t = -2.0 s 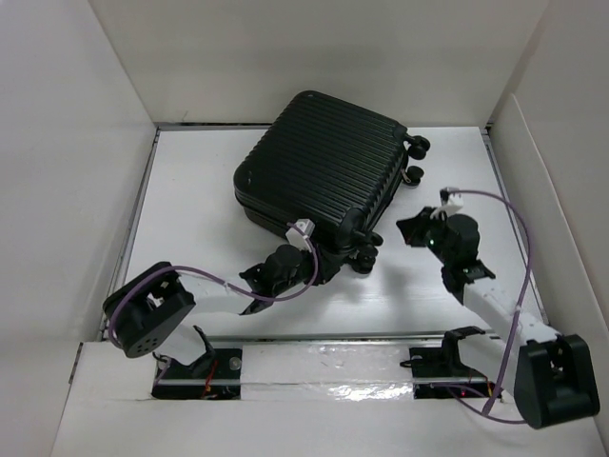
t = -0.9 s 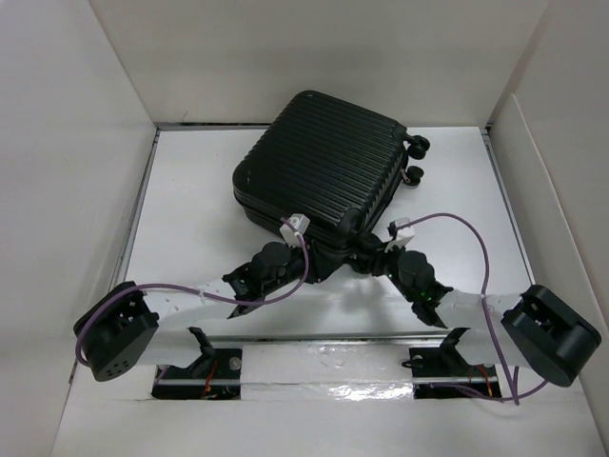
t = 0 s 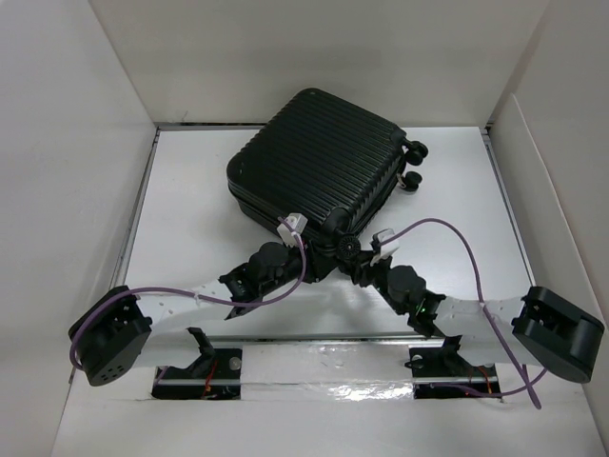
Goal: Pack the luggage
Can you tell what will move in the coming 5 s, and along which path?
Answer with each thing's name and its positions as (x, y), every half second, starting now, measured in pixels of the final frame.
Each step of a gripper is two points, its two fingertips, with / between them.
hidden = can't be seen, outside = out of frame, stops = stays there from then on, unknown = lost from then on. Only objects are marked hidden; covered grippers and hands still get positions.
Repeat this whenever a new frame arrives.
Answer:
robot's left gripper: (331, 260)/(336, 262) (329, 258)/(335, 260) (327, 256)/(333, 258) (343, 236)/(350, 238) (365, 228)/(372, 230) (329, 232)/(335, 233) (318, 245)/(325, 247) (317, 245)/(323, 248) (320, 251)/(327, 253) (332, 240)/(339, 241) (333, 236)/(342, 237)
robot's right gripper: (345, 255)/(356, 250) (342, 253)/(354, 248) (348, 243)/(350, 242) (343, 250)/(343, 250) (326, 286)/(326, 286) (367, 246)/(375, 244) (361, 239)/(373, 233) (357, 239)/(365, 232) (356, 236)/(358, 235) (349, 254)/(349, 254) (332, 249)/(332, 249)

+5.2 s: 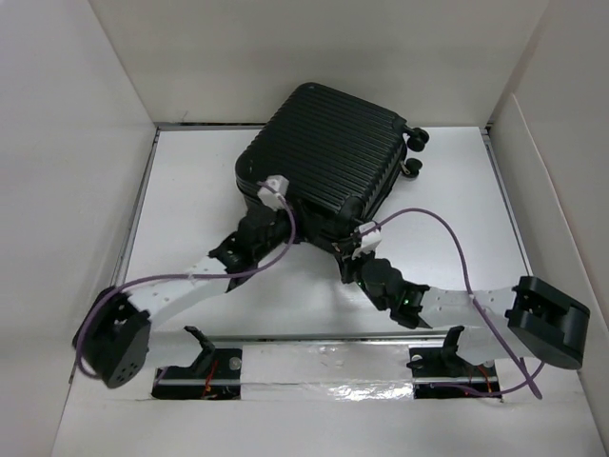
black ribbed suitcase: (323, 165) (324, 171) (336, 179) (350, 188) (350, 191) (351, 200) (356, 201) (330, 190) (320, 192) (316, 191) (315, 190)
robot's left gripper: (307, 219)/(323, 219) (219, 165)/(227, 155) (244, 170)/(249, 163) (269, 203)/(274, 199) (266, 223)/(271, 219) (270, 227)/(275, 224) (274, 228)/(280, 226) (302, 256)/(309, 256) (308, 258)/(316, 259) (302, 255)/(310, 255) (298, 255)/(306, 256)
robot's right gripper: (333, 253)/(333, 253) (332, 262)/(332, 262) (336, 265)/(336, 265) (276, 254)/(276, 254) (259, 276)/(272, 260) (391, 178)/(394, 178) (399, 173)/(424, 175) (343, 134)/(363, 130) (302, 124)/(320, 113) (369, 240)/(369, 240) (362, 278)/(371, 274)

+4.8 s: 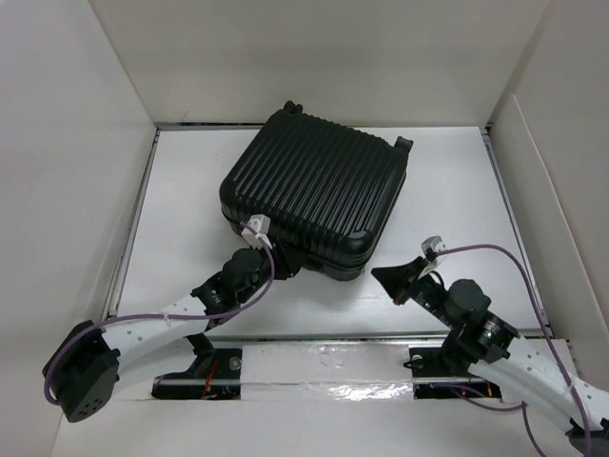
black ribbed suitcase: (315, 190) (315, 189) (315, 188) (318, 186) (324, 182) (324, 186) (338, 192) (353, 198) (349, 203) stops
robot's left gripper: (297, 252)/(305, 252) (300, 258)/(308, 258) (306, 258)/(314, 259) (325, 251)/(333, 252) (335, 250)/(349, 253) (199, 179)/(208, 170) (219, 181)/(225, 172) (255, 171)/(262, 164) (246, 184)/(253, 179) (250, 187)/(259, 182) (247, 191)/(266, 181)
robot's right gripper: (371, 268)/(372, 268) (358, 276)/(369, 271) (355, 268)/(357, 266) (356, 269)/(356, 269) (343, 266)/(343, 266) (333, 272)/(333, 272) (332, 272)/(332, 272) (309, 255)/(309, 255) (259, 246)/(259, 246) (295, 234)/(302, 227) (428, 185)/(458, 193)

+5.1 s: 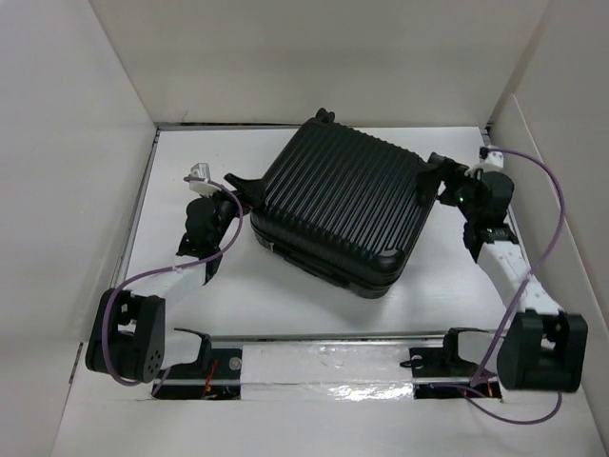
black ribbed suitcase: (345, 205) (339, 190) (336, 181) (338, 179) (340, 178) (341, 178) (341, 178) (341, 178) (340, 176) (345, 173) (346, 173)
robot's left gripper: (248, 190)/(267, 181) (268, 212)/(289, 207) (313, 237)/(332, 239) (323, 246)/(342, 249) (323, 256)/(327, 257) (320, 265)/(324, 267) (321, 266)/(324, 267) (321, 268)/(325, 270) (338, 252)/(341, 253) (365, 250)/(371, 252) (288, 206)/(308, 203)
robot's right gripper: (417, 175)/(442, 182) (377, 126)/(400, 128) (322, 100)/(341, 98) (351, 141)/(352, 139) (395, 241)/(395, 241) (384, 253)/(389, 251) (379, 247)/(385, 244) (373, 243)/(376, 240) (369, 249)/(369, 249) (361, 262)/(361, 262) (338, 263)/(338, 263)

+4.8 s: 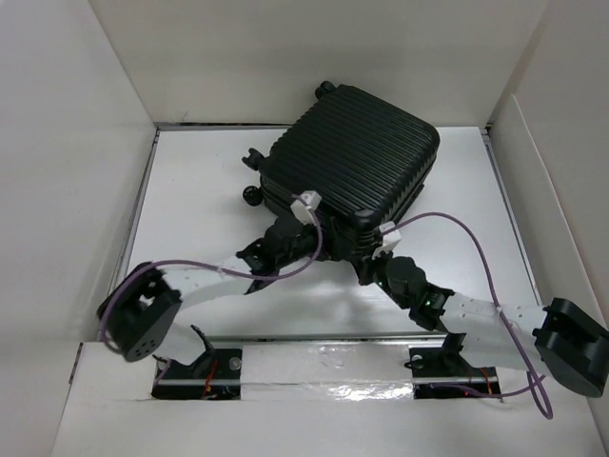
black ribbed suitcase: (346, 172) (346, 174) (346, 174) (346, 174) (348, 176) (336, 176) (329, 174) (339, 169) (344, 166) (339, 166) (334, 166)
robot's left gripper: (335, 239)/(356, 242) (237, 183)/(255, 170) (242, 163)/(259, 146) (248, 161)/(261, 145) (253, 149)/(259, 139) (242, 166)/(247, 156) (265, 216)/(272, 210) (297, 220)/(307, 216) (328, 216)/(339, 216) (325, 216)/(335, 217) (314, 209)/(325, 208)
robot's right gripper: (347, 257)/(347, 257) (336, 264)/(336, 264) (335, 265)/(335, 265) (336, 265)/(336, 265) (335, 266)/(335, 266) (349, 263)/(349, 263) (339, 246)/(339, 246) (310, 257)/(310, 257) (330, 249)/(330, 249) (315, 237)/(315, 237) (300, 226)/(304, 225)

